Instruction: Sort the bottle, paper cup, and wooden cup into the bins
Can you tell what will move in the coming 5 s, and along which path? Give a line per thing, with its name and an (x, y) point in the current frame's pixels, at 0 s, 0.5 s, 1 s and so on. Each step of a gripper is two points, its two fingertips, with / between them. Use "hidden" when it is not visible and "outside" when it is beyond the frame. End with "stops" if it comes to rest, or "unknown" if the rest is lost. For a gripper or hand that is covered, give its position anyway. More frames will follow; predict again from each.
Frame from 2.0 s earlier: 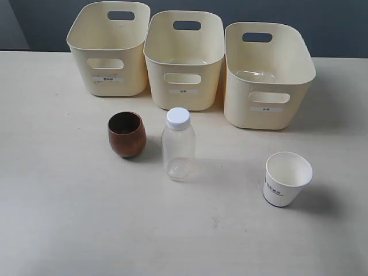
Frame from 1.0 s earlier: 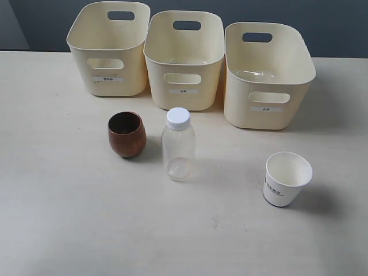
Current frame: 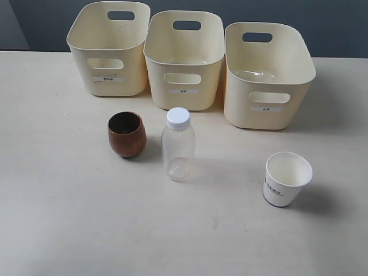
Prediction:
robot's right gripper: outside outside (317, 62)/(317, 62) (300, 142)/(300, 142) (283, 158)/(283, 158) (274, 162)/(277, 159) (260, 177)/(280, 158) (261, 175)/(282, 157) (262, 175)/(282, 157) (261, 175)/(282, 157) (262, 179)/(283, 160)

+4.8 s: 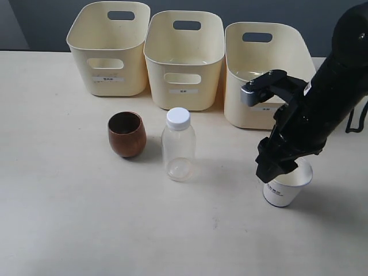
white paper cup: (287, 179) (287, 179) (280, 135) (266, 12) (230, 1) (216, 12) (203, 23) (194, 30) hidden hidden hidden
robot's right gripper: (260, 176)/(281, 158) (261, 197)/(281, 178) (275, 150)/(275, 149) (267, 12)/(268, 12) outside (203, 2)/(203, 2) (189, 22)/(190, 21) (188, 46)/(188, 46) (191, 59)/(191, 59) (190, 59)/(190, 59) (183, 63)/(192, 52)

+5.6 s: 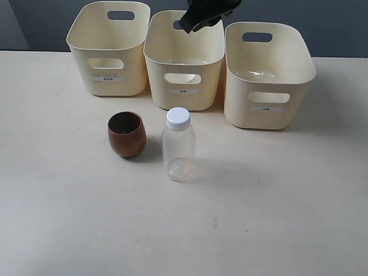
clear plastic bottle with white cap: (178, 145) (178, 145) (178, 145) (178, 145) (178, 145) (178, 145) (178, 145) (178, 145) (178, 145) (182, 143) (180, 121)
robot's right gripper: (190, 27)/(201, 15) (163, 55)/(183, 42) (165, 89)/(187, 75) (157, 106)/(178, 88) (163, 114)/(186, 93) (170, 124)/(191, 102) (164, 126)/(188, 101) (165, 127)/(189, 102) (165, 133)/(188, 108) (175, 129)/(188, 113) (173, 115)/(184, 97)

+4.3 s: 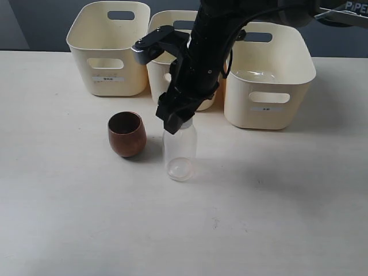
clear plastic bottle with white cap: (180, 144) (184, 140) (165, 67) (124, 18) (114, 10) (120, 17) (123, 28) (117, 46) (115, 50) stops
robot's right gripper: (168, 130)/(187, 109) (177, 130)/(189, 114) (162, 57)/(176, 36) outside (115, 10)/outside (116, 15)/outside (124, 33)/(138, 16) (120, 27)/(137, 10) (117, 25)/(137, 7) (123, 28)/(140, 5) (117, 112)/(123, 86)

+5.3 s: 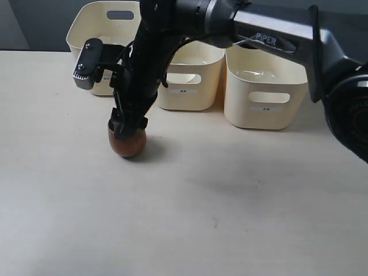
brown wooden cup: (127, 135) (127, 135) (129, 129) (125, 96) (159, 59) (222, 27) (274, 8) (274, 35) (256, 52) (259, 64) (262, 75)
robot's right gripper: (119, 139)/(125, 110) (119, 146)/(125, 118) (122, 146)/(125, 131) (126, 134)/(126, 130) (138, 39)/(139, 35) outside (261, 2)/outside (260, 41)/(262, 38) (243, 59)/(245, 58) (249, 76)/(251, 75) (249, 75)/(251, 74)

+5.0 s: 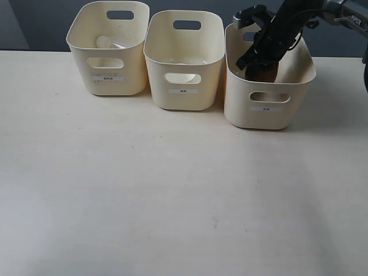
robot's right gripper: (249, 75)/(251, 74) (247, 78)/(253, 74) (244, 65)/(260, 56) outside outside outside outside outside outside outside outside

